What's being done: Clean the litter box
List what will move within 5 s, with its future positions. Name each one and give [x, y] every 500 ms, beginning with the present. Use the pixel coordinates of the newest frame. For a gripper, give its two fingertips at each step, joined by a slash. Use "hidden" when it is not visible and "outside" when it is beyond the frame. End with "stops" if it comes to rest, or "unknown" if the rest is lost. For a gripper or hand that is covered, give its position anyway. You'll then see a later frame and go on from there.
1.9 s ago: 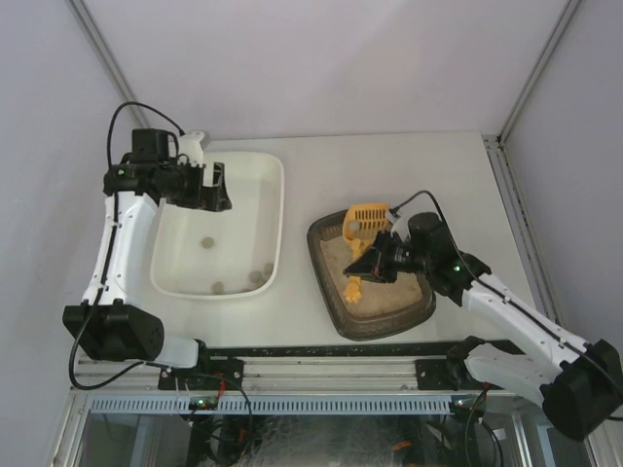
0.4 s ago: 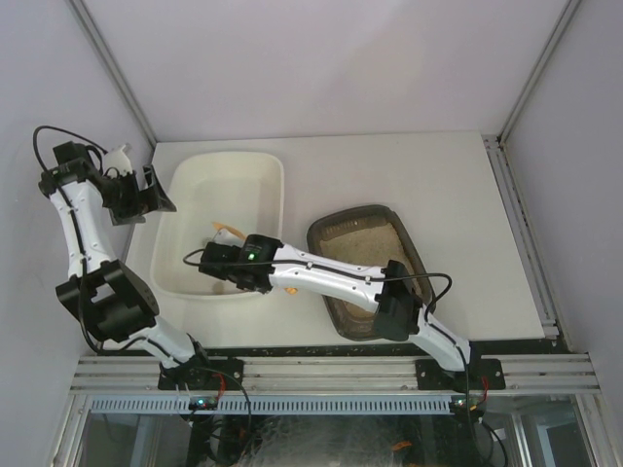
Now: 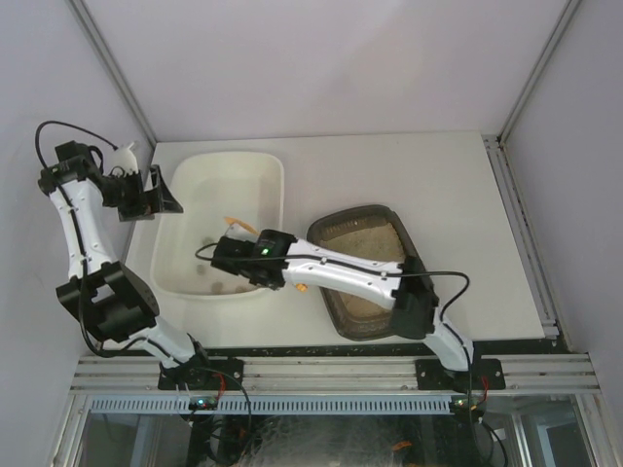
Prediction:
yellow litter scoop: [257, 245] [379, 238] [401, 249] [404, 250] [407, 250] [397, 247] [370, 253] [358, 249] [347, 244] [350, 240] [341, 240]
dark litter box with sand: [371, 272] [371, 272] [371, 272] [371, 272] [369, 271] [351, 254] [356, 261] [368, 266] stops
white plastic tub: [219, 226] [219, 226] [219, 226] [219, 226] [219, 226] [218, 225] [207, 227] stops
robot's left gripper: [155, 215]/[182, 209] [265, 174]/[286, 188] [336, 197]/[352, 220] [339, 209]/[351, 232] [339, 220]/[349, 239] [308, 231]/[327, 239] [292, 250]/[317, 254] [308, 226]/[329, 235] [313, 222]/[325, 224] [314, 231]/[321, 233] [319, 226]/[324, 227]
robot's right gripper: [288, 267]/[289, 267] [374, 280]/[375, 280] [382, 289]/[383, 289] [383, 291]/[384, 291] [387, 288]/[388, 289] [386, 283]/[387, 283] [366, 290]/[367, 290] [359, 289]/[360, 289] [346, 287]/[347, 287] [354, 274]/[355, 274] [340, 281]/[341, 281]

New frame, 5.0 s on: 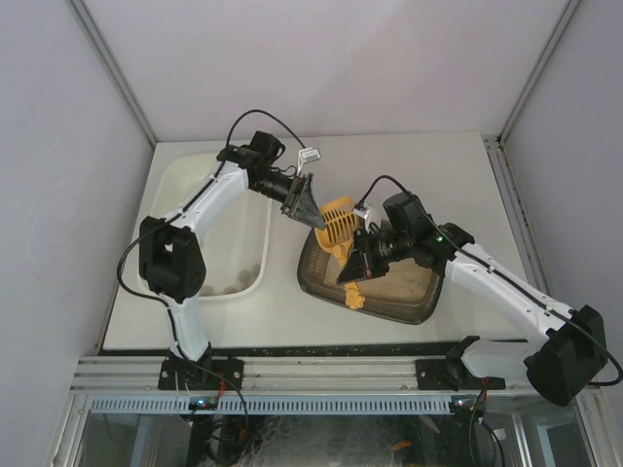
yellow litter scoop: [340, 240] [341, 236] [346, 229] [344, 232] [357, 242] [378, 263] [366, 258] [354, 250] [347, 250] [347, 247] [356, 257]
robot's left gripper: [321, 227]/[326, 228] [328, 228]/[328, 228] [335, 219]/[335, 219] [332, 224]/[332, 224] [324, 225]/[334, 222] [293, 206]/[318, 196] [290, 215]/[314, 200] [290, 223]/[314, 208] [307, 227]/[328, 211] [312, 227]/[333, 213] [318, 233]/[340, 220]
robot's right gripper: [339, 282]/[339, 282] [332, 284]/[335, 284] [343, 278]/[350, 279] [344, 257]/[348, 258] [352, 262]/[353, 262] [377, 280]/[378, 280] [365, 273]/[366, 273] [350, 264]/[351, 265] [339, 263]/[339, 263] [335, 255]/[336, 256] [351, 271]/[351, 272]

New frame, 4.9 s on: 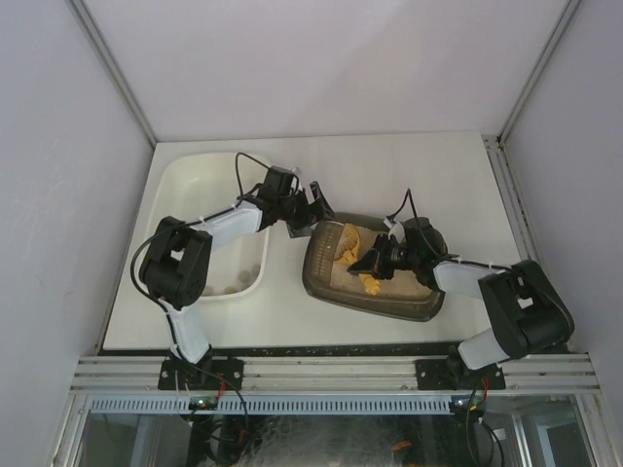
yellow litter scoop: [354, 256] [366, 266] [378, 261] [374, 269] [371, 253] [361, 254] [357, 254] [366, 258] [384, 263] [382, 266] [380, 269]
robot's left gripper: [317, 232]/[339, 219] [319, 234]/[341, 222] [319, 234]/[341, 222] [319, 235]/[341, 223] [319, 235]/[341, 223] [319, 235]/[341, 223] [319, 235]/[341, 223] [322, 237]/[344, 226] [322, 239]/[345, 228] [314, 227]/[339, 221] [295, 213]/[322, 215]
robot's right gripper: [349, 271]/[350, 271] [368, 285]/[368, 285] [378, 282]/[379, 282] [377, 290]/[378, 290] [370, 273]/[371, 273] [357, 275]/[358, 275] [348, 273]/[349, 273] [364, 274]/[364, 275] [381, 281]/[381, 282] [380, 298]/[380, 299] [379, 293]/[379, 294]

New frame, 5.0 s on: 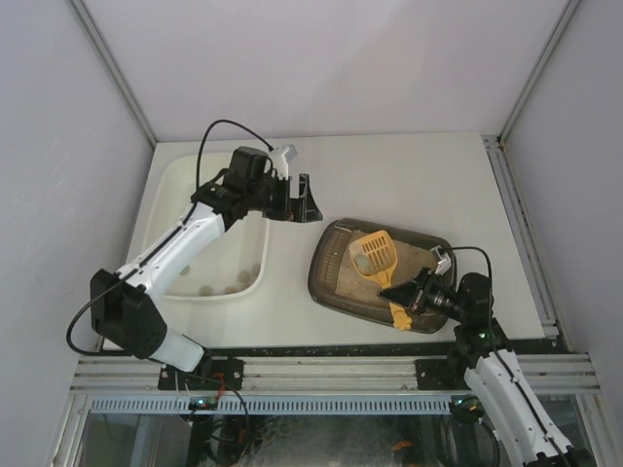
yellow litter scoop: [380, 270] [386, 266] [392, 263] [396, 260] [377, 250] [298, 201] [235, 221] [243, 241] [298, 233] [360, 241] [383, 252]
grey litter clump: [362, 262] [369, 258] [377, 253] [381, 249] [362, 237] [282, 198] [216, 226] [215, 255] [227, 268] [224, 267] [222, 269]
robot's left gripper: [294, 213]/[321, 216] [272, 222]/[299, 225] [267, 223]/[295, 227] [267, 223]/[295, 226] [236, 190]/[266, 197] [131, 185]/[169, 182] [104, 213]/[142, 204] [109, 220]/[146, 211] [115, 226]/[151, 216] [123, 225]/[156, 214] [133, 224]/[164, 213]
robot's right gripper: [379, 293]/[379, 293] [384, 285]/[384, 285] [386, 286]/[386, 286] [394, 279]/[394, 280] [384, 273]/[384, 274] [304, 227]/[304, 227] [243, 242]/[243, 242] [256, 261]/[256, 260] [327, 246]/[328, 245] [372, 269]/[373, 269] [394, 274]/[395, 274]

